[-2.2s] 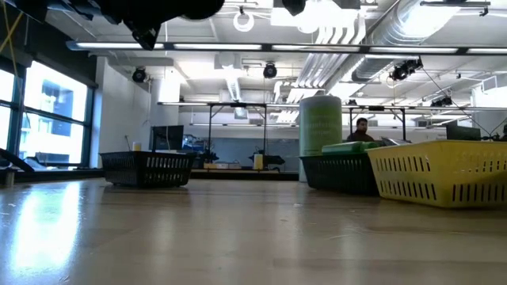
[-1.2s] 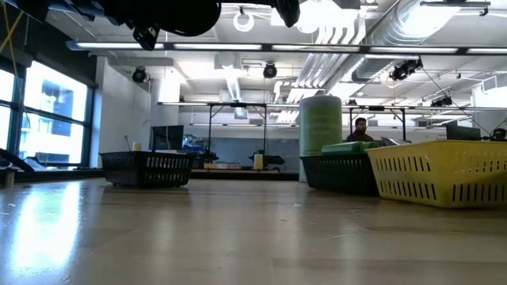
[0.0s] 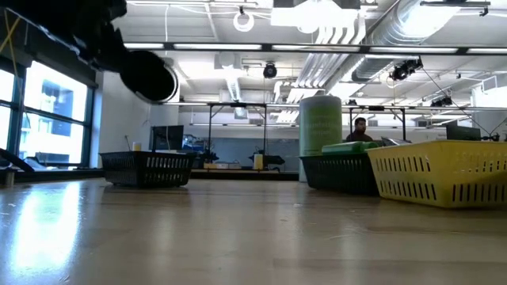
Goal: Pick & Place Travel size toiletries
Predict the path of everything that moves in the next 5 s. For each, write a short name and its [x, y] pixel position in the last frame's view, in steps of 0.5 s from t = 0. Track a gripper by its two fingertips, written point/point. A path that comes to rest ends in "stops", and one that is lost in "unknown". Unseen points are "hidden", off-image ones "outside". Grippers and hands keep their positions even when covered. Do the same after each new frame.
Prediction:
dark round toiletry container: [149, 76] [145, 111] [138, 139] [141, 162] [143, 168] stops
robot's left gripper: [151, 73]/[151, 72] [146, 110]/[147, 111] [145, 123]/[148, 126] [173, 83]/[178, 86] [192, 67]/[192, 66] [204, 37]/[204, 37] [204, 37]/[204, 37] [203, 32]/[203, 31] stops
robot's right gripper: outside outside outside outside outside outside outside outside [273, 10]/[273, 11] [317, 9]/[317, 9] [362, 4]/[362, 4]

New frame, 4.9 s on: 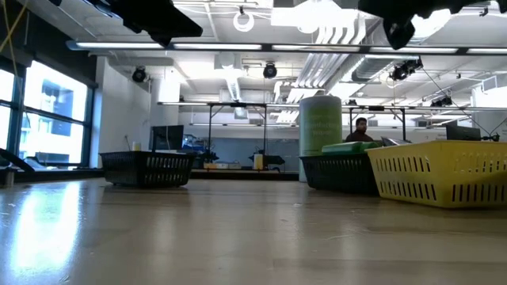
robot's left gripper: [201, 31]/[201, 31] [202, 29]/[202, 29] [202, 29]/[202, 29] [202, 29]/[202, 29] [202, 29]/[202, 29] [202, 29]/[202, 29] [202, 29]/[202, 29] [202, 29]/[202, 29] [202, 29]/[202, 29] [202, 27]/[202, 27] [174, 15]/[174, 15]
robot's right gripper: [355, 6]/[355, 7] [392, 4]/[392, 4] [411, 1]/[411, 1] outside outside [416, 37]/[416, 37] [412, 60]/[412, 60] [411, 63]/[410, 64] [428, 60]/[427, 60] [423, 64]/[423, 65] [423, 62]/[422, 62]

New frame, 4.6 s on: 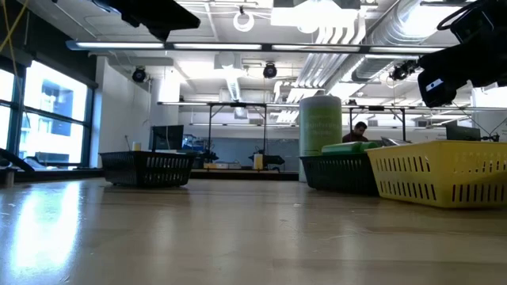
robot's left gripper: [200, 23]/[200, 23] [165, 15]/[165, 15] [130, 14]/[130, 14] [108, 15]/[108, 15] [95, 10]/[95, 10] [104, 32]/[103, 32] [88, 38]/[88, 38] [94, 53]/[94, 52] [93, 58]/[93, 58] stops

